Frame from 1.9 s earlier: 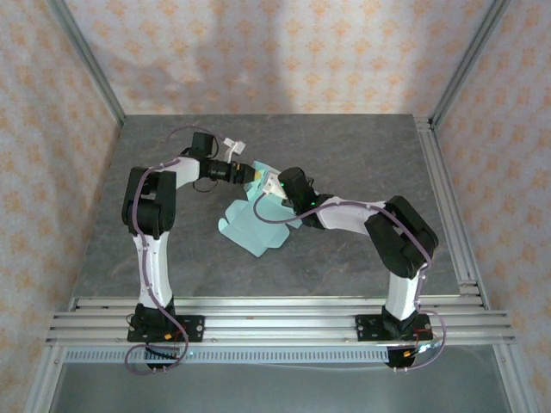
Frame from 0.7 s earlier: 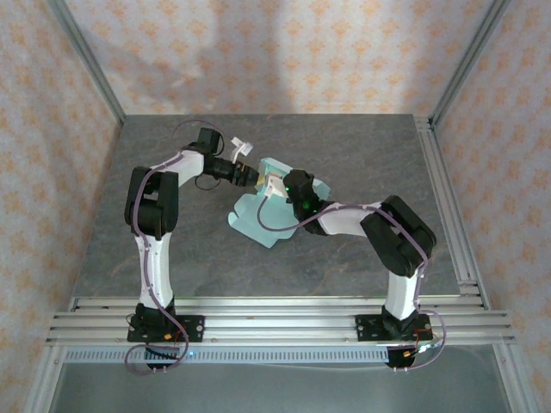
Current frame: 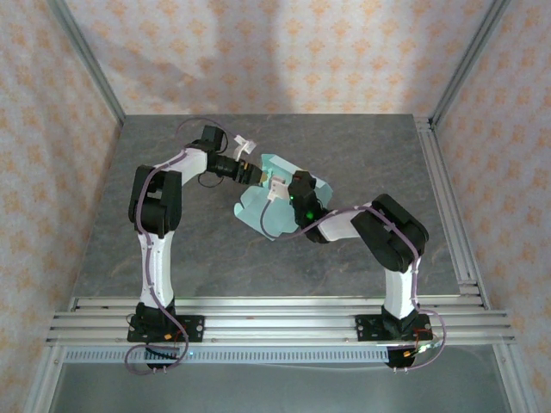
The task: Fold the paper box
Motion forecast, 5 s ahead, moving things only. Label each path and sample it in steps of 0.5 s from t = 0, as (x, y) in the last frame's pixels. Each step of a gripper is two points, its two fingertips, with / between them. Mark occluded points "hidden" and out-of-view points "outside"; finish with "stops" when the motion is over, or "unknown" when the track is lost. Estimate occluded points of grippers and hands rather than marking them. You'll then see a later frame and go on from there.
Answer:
light teal paper box: (281, 196) (281, 197) (281, 199) (281, 201) (279, 209) (277, 216) stops
robot's left gripper: (259, 175)/(266, 178) (248, 167)/(258, 168) (242, 151)/(253, 152) (246, 158)/(255, 159) (238, 171)/(247, 172) (242, 177)/(252, 178) (246, 184)/(255, 186) (248, 191)/(256, 194) (253, 193)/(260, 196) (257, 191)/(264, 196) (258, 193)/(265, 198)
robot's right gripper: (301, 172)/(301, 171) (302, 172)/(302, 172) (301, 172)/(301, 172) (298, 179)/(298, 179) (293, 191)/(293, 191) (294, 192)/(295, 192) stops

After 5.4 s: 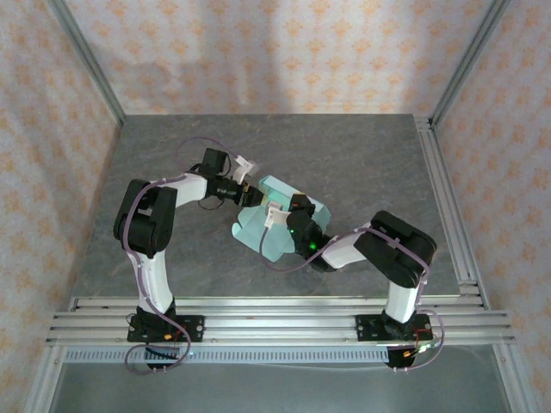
light teal paper box: (281, 218) (280, 218) (279, 217) (275, 214) (272, 214) (270, 214) (269, 212) (269, 206) (270, 202) (270, 205) (271, 207)
robot's left gripper: (259, 194)/(266, 199) (261, 196)/(267, 201) (258, 197)/(265, 202) (257, 196)/(265, 200) (252, 194)/(261, 197) (236, 186)/(250, 189) (228, 183)/(244, 184) (221, 179)/(237, 178) (223, 177)/(238, 176) (227, 178)/(240, 176) (234, 177)/(245, 174)
robot's right gripper: (297, 194)/(297, 194) (298, 193)/(298, 193) (297, 192)/(297, 192) (293, 191)/(293, 190) (292, 190)/(292, 190) (297, 192)/(297, 192) (296, 185)/(296, 185) (286, 180)/(286, 180) (283, 178)/(283, 177) (285, 183)/(285, 183) (285, 183)/(285, 183)

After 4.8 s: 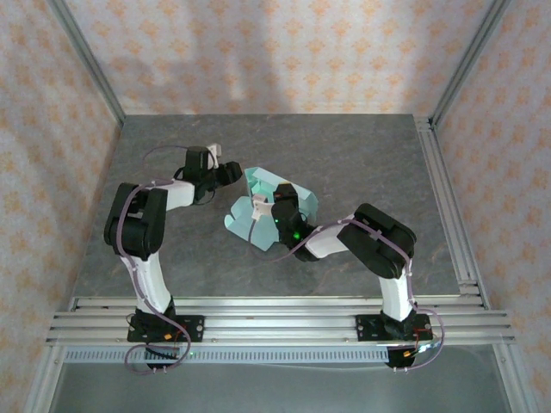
robot's left gripper: (229, 173)/(240, 170) (242, 189)/(253, 186) (248, 190)/(260, 190) (249, 191)/(260, 191) (231, 188)/(243, 188) (233, 183)/(245, 182) (245, 185)/(255, 186) (254, 186)/(262, 188) (259, 185)/(266, 189) stops

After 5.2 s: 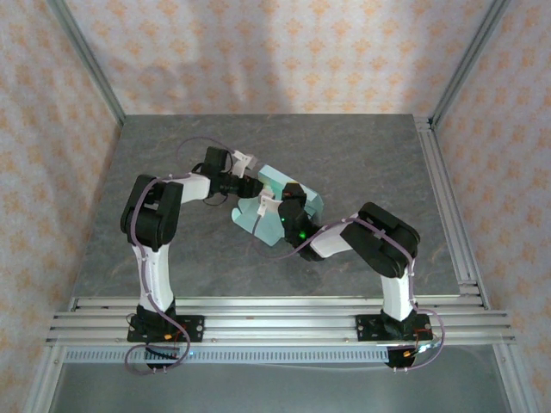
robot's left gripper: (260, 186)/(266, 188) (248, 183)/(259, 186) (240, 180)/(254, 182) (254, 181)/(266, 185) (260, 182)/(272, 187) (257, 184)/(271, 189) (259, 172)/(271, 178) (259, 179)/(267, 182) (260, 184)/(265, 185) (257, 186)/(258, 186) (256, 185)/(256, 185)
robot's right gripper: (292, 182)/(292, 182) (294, 184)/(294, 184) (296, 182)/(296, 182) (298, 184)/(298, 184) (299, 184)/(299, 184) (299, 184)/(299, 184) (299, 185)/(299, 185) (298, 180)/(298, 179) (298, 180)/(298, 179) (299, 180)/(299, 180) (303, 178)/(303, 178)

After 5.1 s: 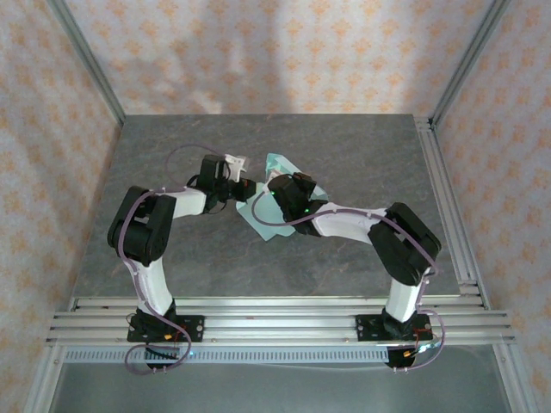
light teal paper box: (280, 198) (274, 200) (269, 204) (267, 206) (267, 206) (268, 206) (268, 206) (268, 206) (271, 203) (275, 198) (277, 201)
robot's left gripper: (257, 186)/(257, 186) (241, 187)/(249, 187) (223, 171)/(237, 169) (225, 175)/(242, 174) (229, 177)/(246, 175) (231, 179)/(247, 178) (231, 179)/(248, 178) (231, 179)/(248, 178) (232, 179)/(248, 178) (228, 177)/(251, 175) (211, 167)/(234, 161)
robot's right gripper: (303, 176)/(303, 176) (297, 177)/(297, 177) (305, 188)/(305, 188) (303, 195)/(312, 195) (305, 197)/(311, 197) (306, 199)/(310, 199) (306, 197)/(310, 197) (306, 200)/(309, 201) (308, 201)/(308, 201) (312, 184)/(312, 184) (306, 180)/(306, 180)

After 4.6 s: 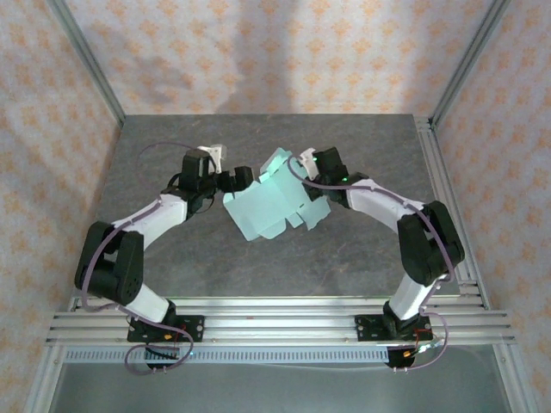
robot's left gripper: (226, 175)/(251, 173) (206, 167)/(229, 160) (193, 174)/(218, 165) (199, 177)/(224, 168) (203, 176)/(228, 167) (223, 202)/(234, 196) (237, 210)/(242, 207) (225, 195)/(233, 189) (230, 166)/(238, 160) (249, 172)/(258, 168) (244, 181)/(256, 177)
robot's right gripper: (311, 180)/(311, 180) (303, 178)/(303, 178) (293, 171)/(293, 171) (293, 175)/(294, 175) (292, 177)/(292, 176) (290, 178)/(290, 178) (292, 182)/(292, 182) stops

